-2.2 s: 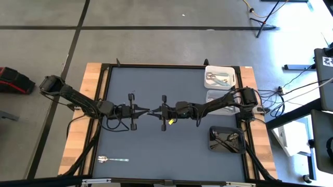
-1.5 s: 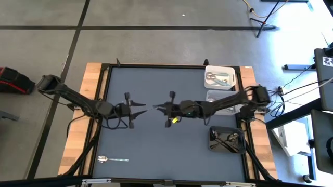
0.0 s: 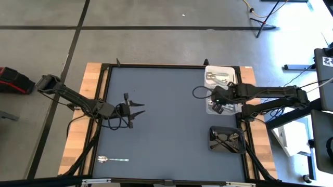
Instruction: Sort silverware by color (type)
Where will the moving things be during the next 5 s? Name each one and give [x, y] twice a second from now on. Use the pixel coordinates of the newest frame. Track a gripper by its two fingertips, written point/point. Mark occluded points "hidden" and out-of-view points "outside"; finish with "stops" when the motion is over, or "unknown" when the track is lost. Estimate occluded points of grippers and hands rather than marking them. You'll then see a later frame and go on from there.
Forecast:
silver spoon with pale handle: [113, 159] [113, 159] [113, 159] [113, 159] [113, 159] [117, 155] [128, 143] [138, 132] [145, 125] [147, 124] [154, 122]
robot's left gripper: [145, 106]/[145, 111] [145, 106]/[145, 111] [144, 118]/[143, 123] [133, 143]/[132, 148] [119, 156]/[118, 161] [117, 155]/[117, 156] [133, 148]/[133, 149] [144, 130]/[144, 131] [147, 124]/[147, 125] [148, 124]/[148, 125] [144, 124]/[144, 130]
robot's right gripper: [219, 97]/[219, 97] [221, 103]/[223, 101] [198, 102]/[202, 95] [182, 118]/[183, 109] [177, 126]/[177, 117] [178, 129]/[178, 120] [177, 127]/[177, 118] [163, 125]/[165, 112] [145, 131]/[145, 121] [143, 126]/[143, 125] [149, 122]/[149, 122]

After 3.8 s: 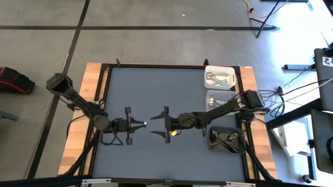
silver spoon with pale handle: [145, 125] [146, 124] [147, 124] [173, 114] [204, 101] hidden hidden hidden hidden hidden hidden
robot's left gripper: [146, 124]/[146, 125] [148, 124]/[148, 125] [147, 124]/[147, 128] [140, 125]/[140, 131] [141, 125]/[140, 131] [141, 125]/[140, 131] [141, 123]/[141, 129] [148, 112]/[148, 118] [139, 107]/[139, 109] [134, 108]/[134, 109] [133, 108]/[133, 110]
robot's right gripper: [152, 131]/[151, 119] [143, 128]/[143, 124] [144, 125]/[145, 125] [165, 114]/[165, 114] [201, 101]/[201, 101] [221, 98]/[221, 98] [223, 103]/[225, 100] [184, 103]/[185, 100] [192, 103]/[192, 103] [203, 100]/[204, 100] [207, 101]/[207, 101]

